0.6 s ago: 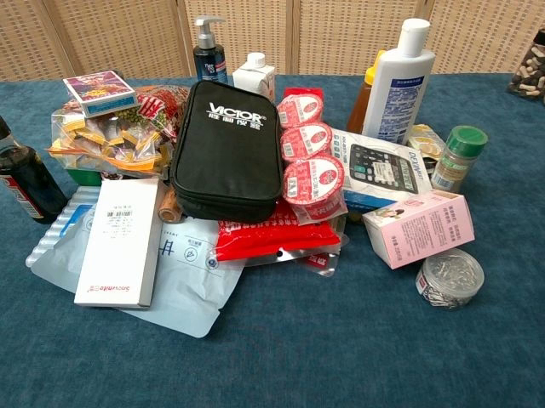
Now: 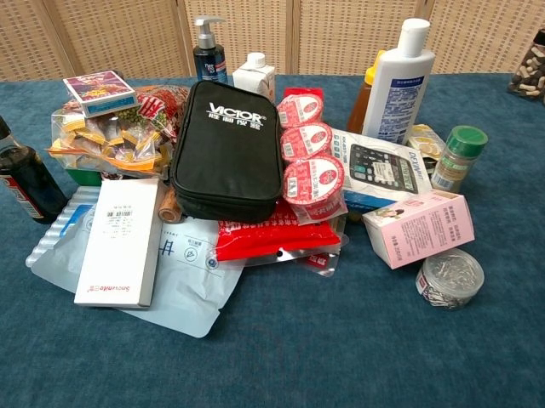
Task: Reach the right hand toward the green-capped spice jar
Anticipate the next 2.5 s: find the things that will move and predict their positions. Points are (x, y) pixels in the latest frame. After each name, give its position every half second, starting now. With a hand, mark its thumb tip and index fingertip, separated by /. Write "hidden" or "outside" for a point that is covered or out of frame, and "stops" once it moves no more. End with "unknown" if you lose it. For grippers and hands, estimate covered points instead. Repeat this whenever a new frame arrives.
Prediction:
green-capped spice jar: (457, 161) (457, 161) (457, 161) (457, 161) (467, 163) (492, 167)
right robot hand: outside outside (489, 165)/(493, 102) (449, 177)/(456, 117) (442, 165)/(453, 123) (456, 139)/(477, 126)

